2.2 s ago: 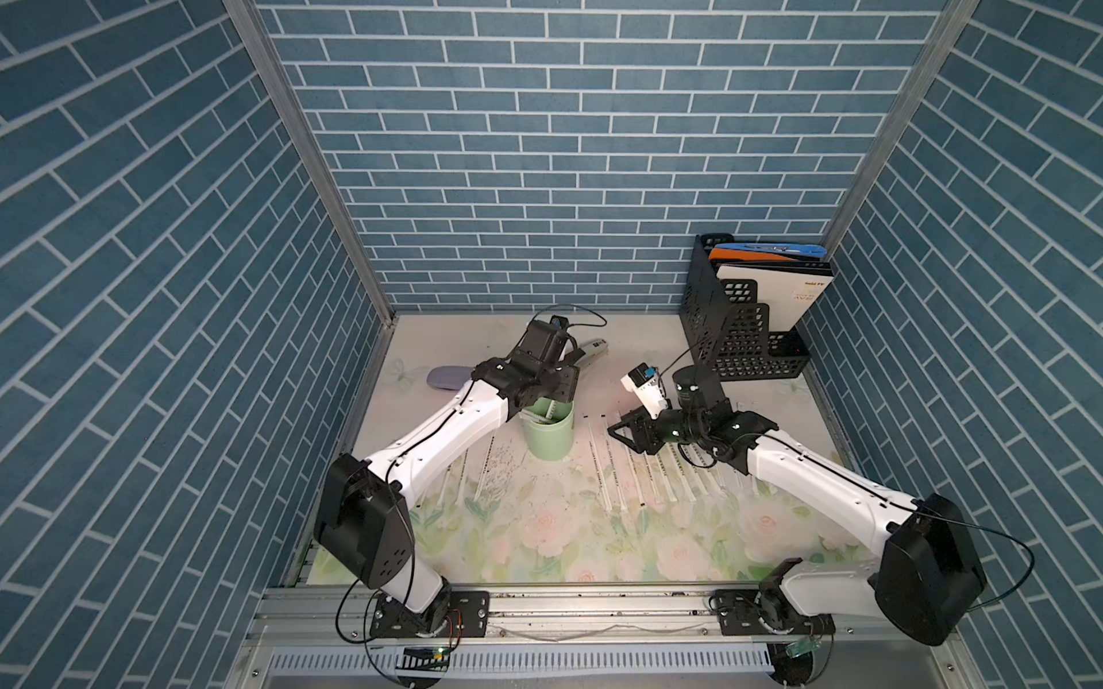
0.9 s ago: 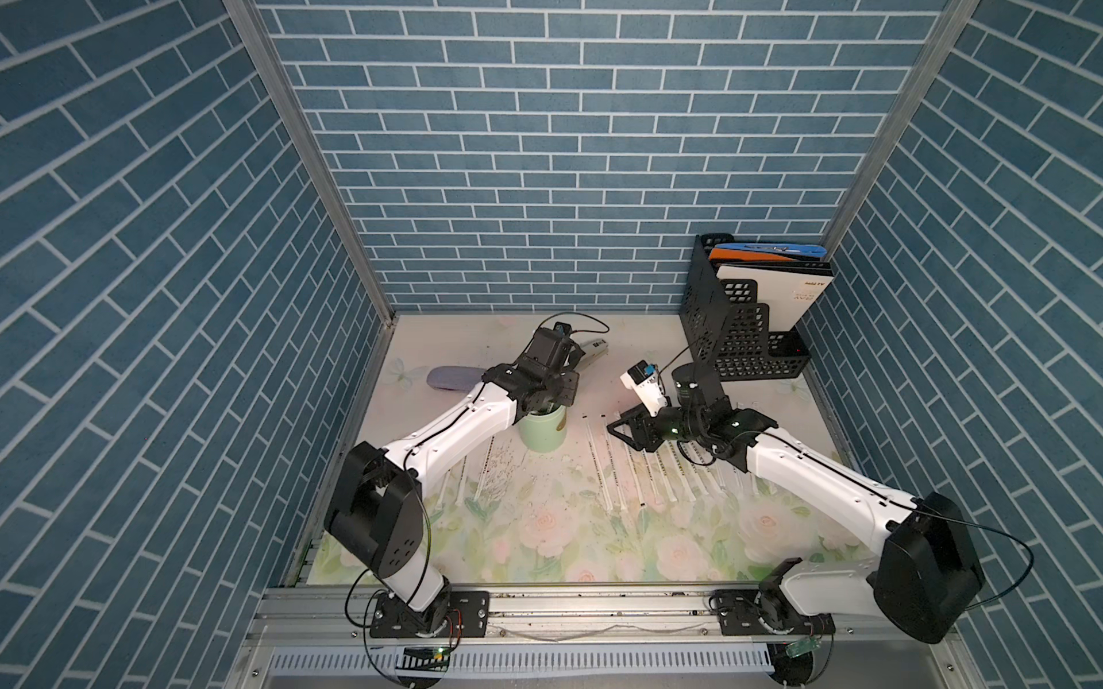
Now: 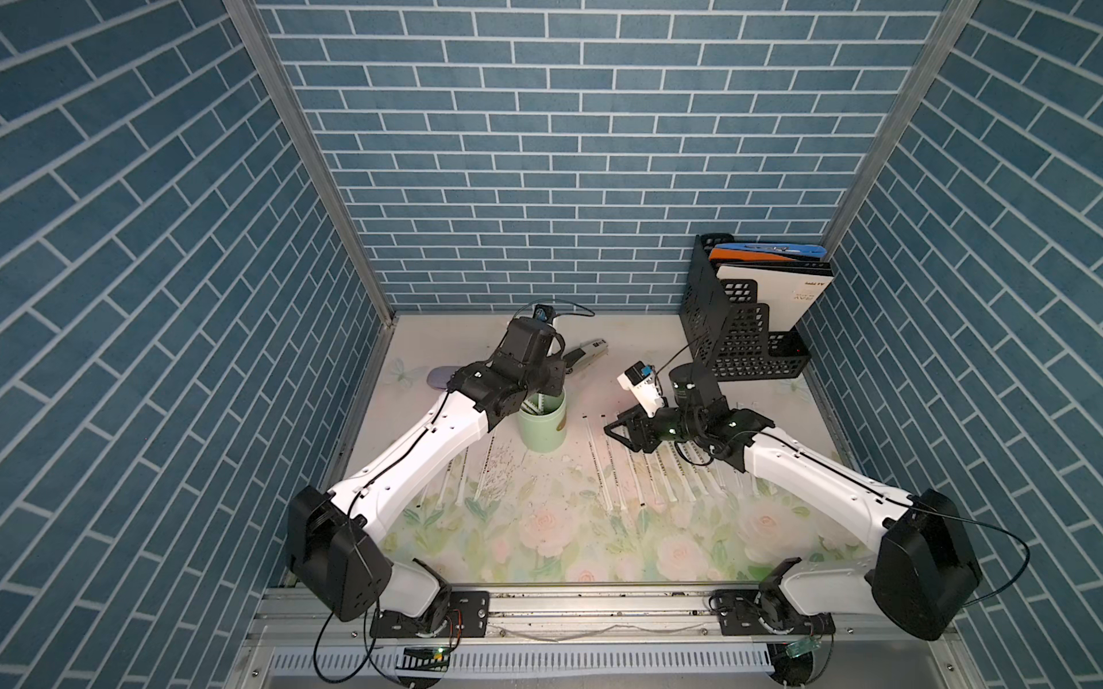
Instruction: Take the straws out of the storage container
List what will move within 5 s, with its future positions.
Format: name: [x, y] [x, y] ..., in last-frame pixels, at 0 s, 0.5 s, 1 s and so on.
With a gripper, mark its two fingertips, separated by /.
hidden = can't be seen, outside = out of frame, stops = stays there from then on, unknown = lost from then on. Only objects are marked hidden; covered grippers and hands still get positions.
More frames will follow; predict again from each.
white paper-wrapped straw: [539, 394] hidden [541, 394] [541, 394] [542, 394] [542, 389] [530, 372] [502, 353] hidden hidden hidden
left gripper: [541, 393]/[553, 393] [541, 409]/[553, 409] [539, 403]/[549, 403] [539, 401]/[547, 401] [539, 397]/[546, 397] [538, 387]/[543, 387] [527, 363]/[532, 363] [492, 342]/[497, 342] [469, 349]/[474, 349] [456, 382]/[461, 382] [447, 407]/[452, 407]
right gripper: [605, 427]/[626, 444] [604, 427]/[625, 444] [601, 427]/[622, 444] [600, 427]/[621, 443] [599, 426]/[620, 443] [597, 426]/[619, 443] [596, 427]/[619, 443] [595, 428]/[618, 443] [590, 430]/[614, 446] stops

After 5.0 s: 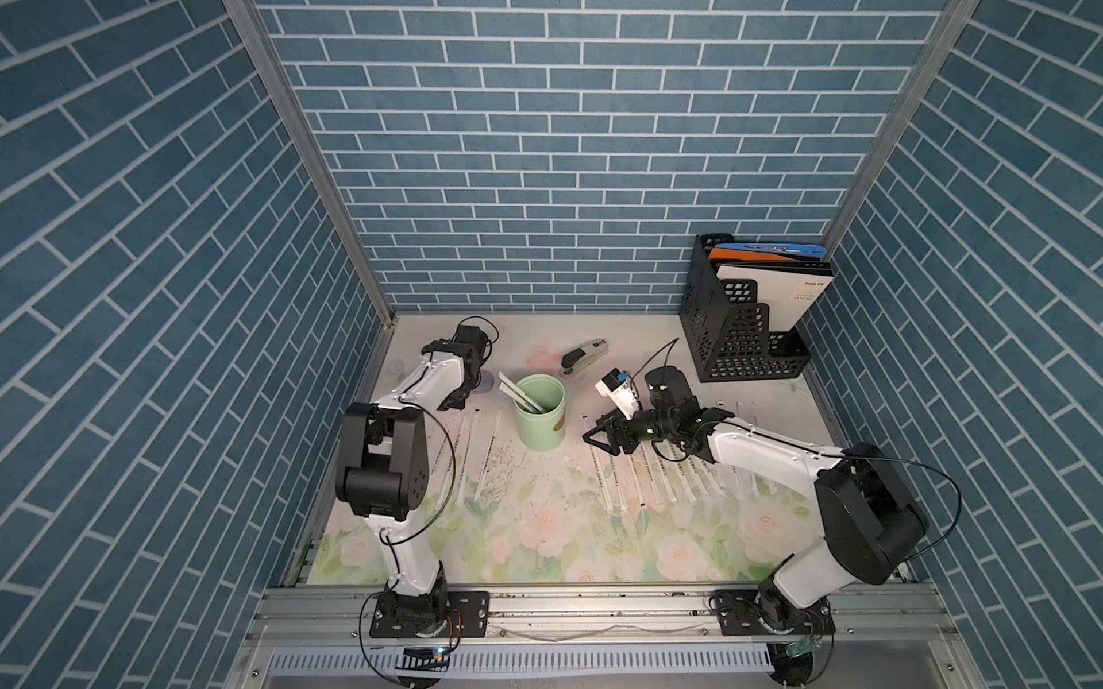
left gripper: [446, 408]/[452, 408] [446, 411]/[452, 411] [444, 413]/[455, 414] [441, 412]/[458, 414] [437, 391]/[456, 392] [451, 411]/[470, 409] [456, 419]/[474, 418] stops
right gripper: [582, 436]/[607, 451] [581, 437]/[605, 453] [580, 438]/[605, 453] [578, 435]/[604, 450] [565, 396]/[589, 411] [539, 398]/[553, 409] [540, 393]/[553, 405] [540, 379]/[553, 391] [541, 389]/[553, 403] [544, 390]/[556, 403] [560, 403]/[569, 416]

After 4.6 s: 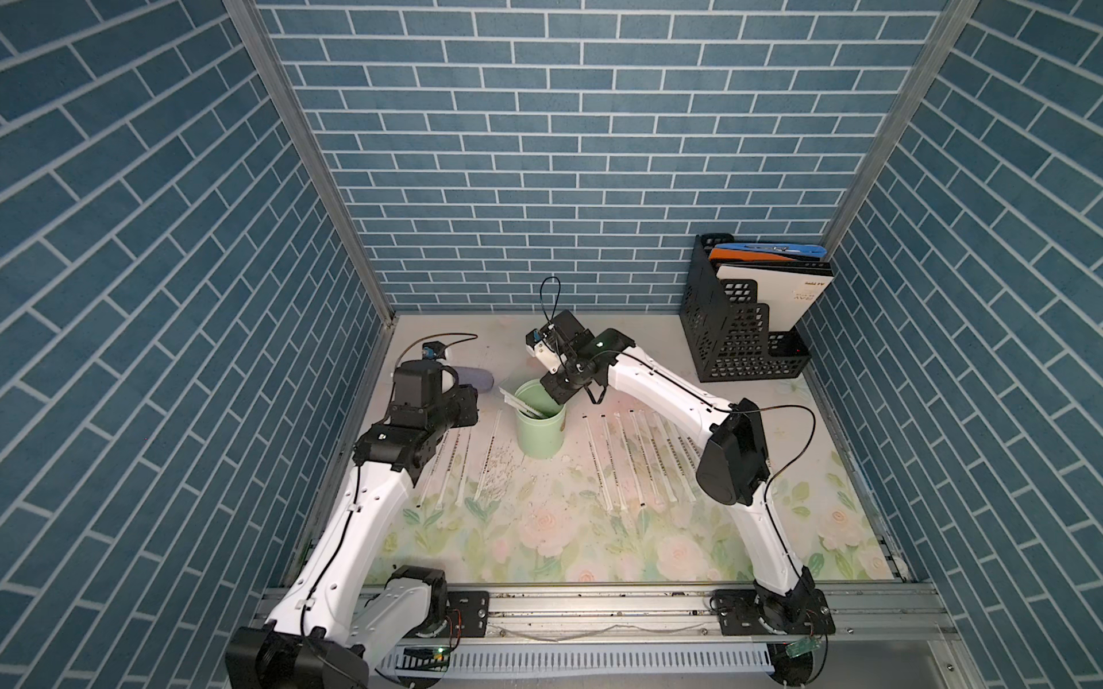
right gripper: [545, 389]/[557, 403] [562, 405]/[570, 419] [554, 405]/[562, 421] [541, 400]/[550, 418] [543, 408]/[554, 424] [542, 413]/[554, 428] [542, 410]/[553, 426] [544, 407]/[554, 422] [545, 403]/[556, 418] stops

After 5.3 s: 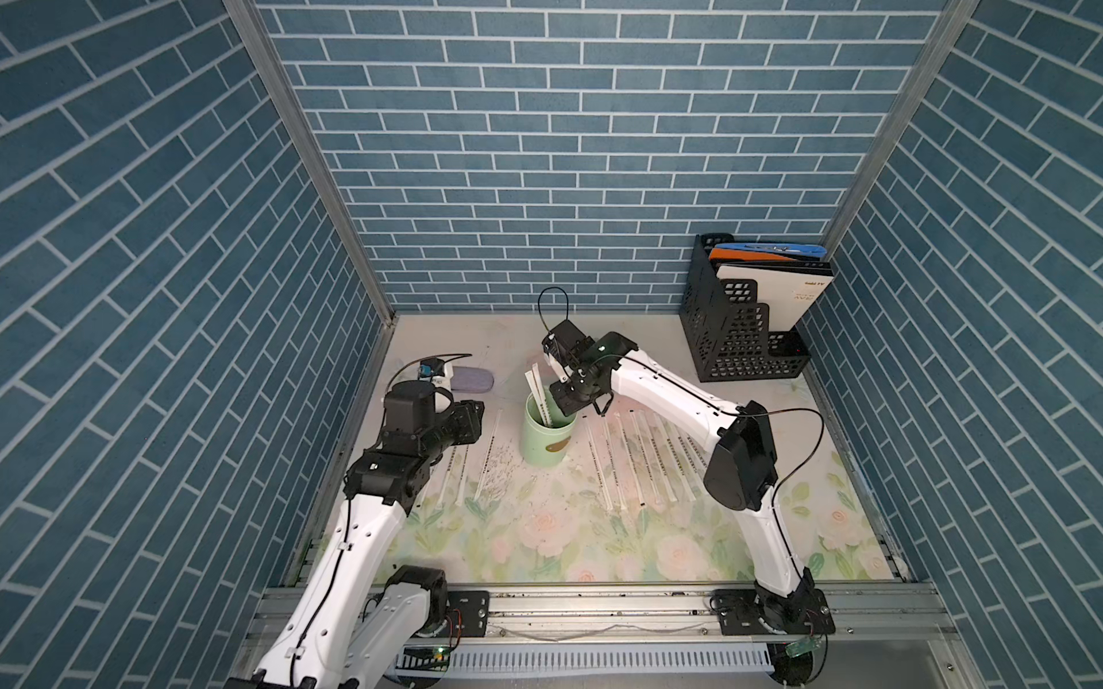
left gripper: [464, 441]/[481, 438] [467, 444]/[483, 439] [468, 444]/[484, 439] [469, 444]/[484, 439] [484, 435]/[496, 415] [508, 426]/[517, 397] [527, 420]/[536, 393] [533, 413]/[542, 387] [536, 410]/[545, 385] stops
right gripper: [555, 400]/[565, 415] [548, 401]/[558, 419] [552, 403]/[562, 420] [553, 404]/[564, 421] [558, 397]/[568, 412] [579, 392]/[587, 407] [600, 393]/[608, 410] stops

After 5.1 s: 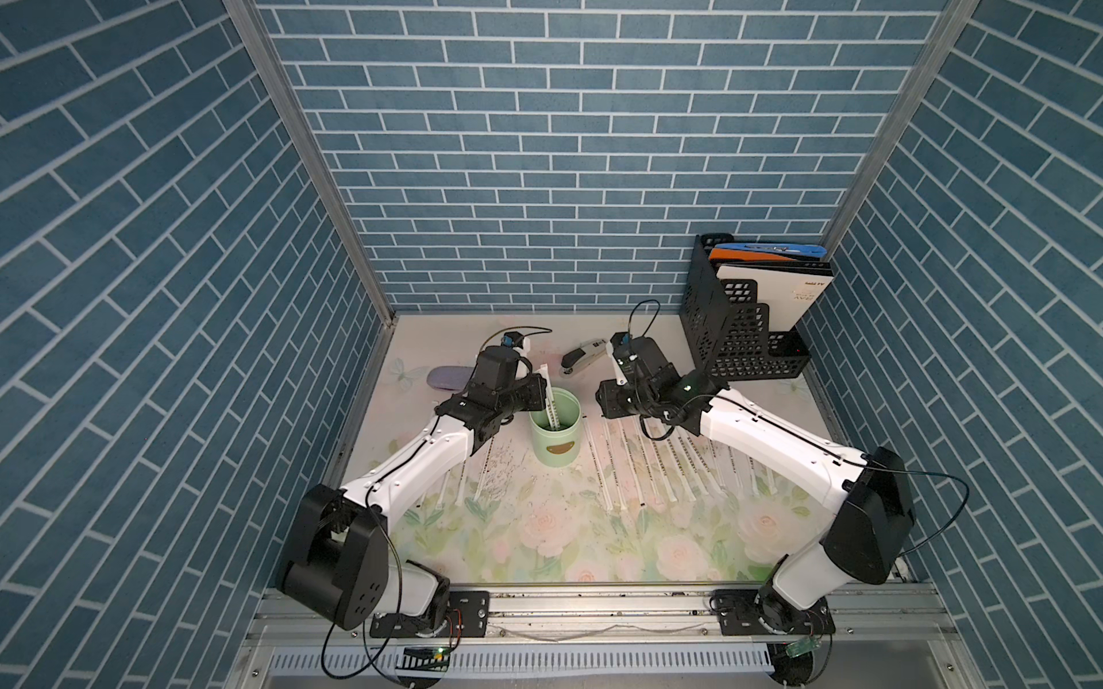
left gripper: [541, 405]/[548, 382] [541, 401]/[546, 377] [539, 401]/[546, 377] [542, 406]/[548, 383] [544, 409]/[550, 387] [545, 410]/[551, 388] [545, 407]/[550, 386] [545, 404]/[550, 389] [545, 399]/[550, 393] [545, 395]/[550, 392] [541, 377]/[547, 374]

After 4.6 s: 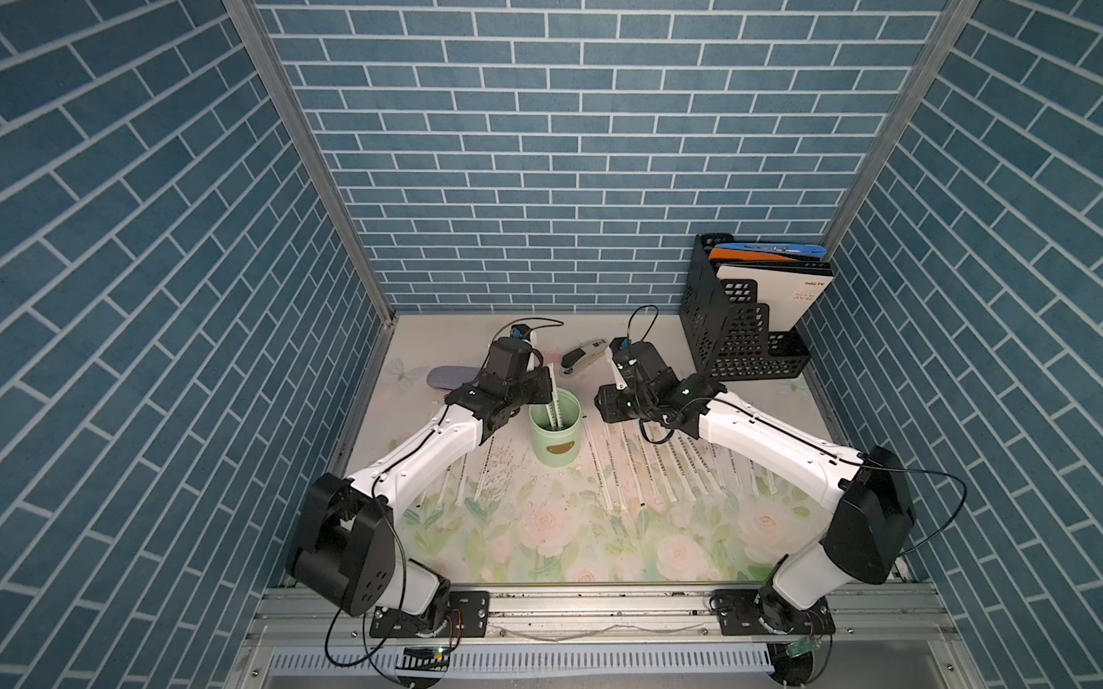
white paper-wrapped straw: [546, 400] [546, 393] [512, 371] [490, 392] [499, 434] [502, 455] stops
left gripper: [545, 394]/[550, 391] [541, 373]/[546, 369] [507, 349]/[512, 347] [488, 359]/[493, 359] [500, 392]/[505, 392] [505, 412]/[510, 412] [502, 416]/[513, 416] [496, 399]/[516, 400] [504, 381]/[524, 380] [533, 398]/[551, 397] [548, 408]/[565, 407]
right gripper: [595, 401]/[605, 420] [595, 401]/[605, 420] [595, 398]/[605, 415] [598, 396]/[611, 416] [608, 401]/[621, 421] stops

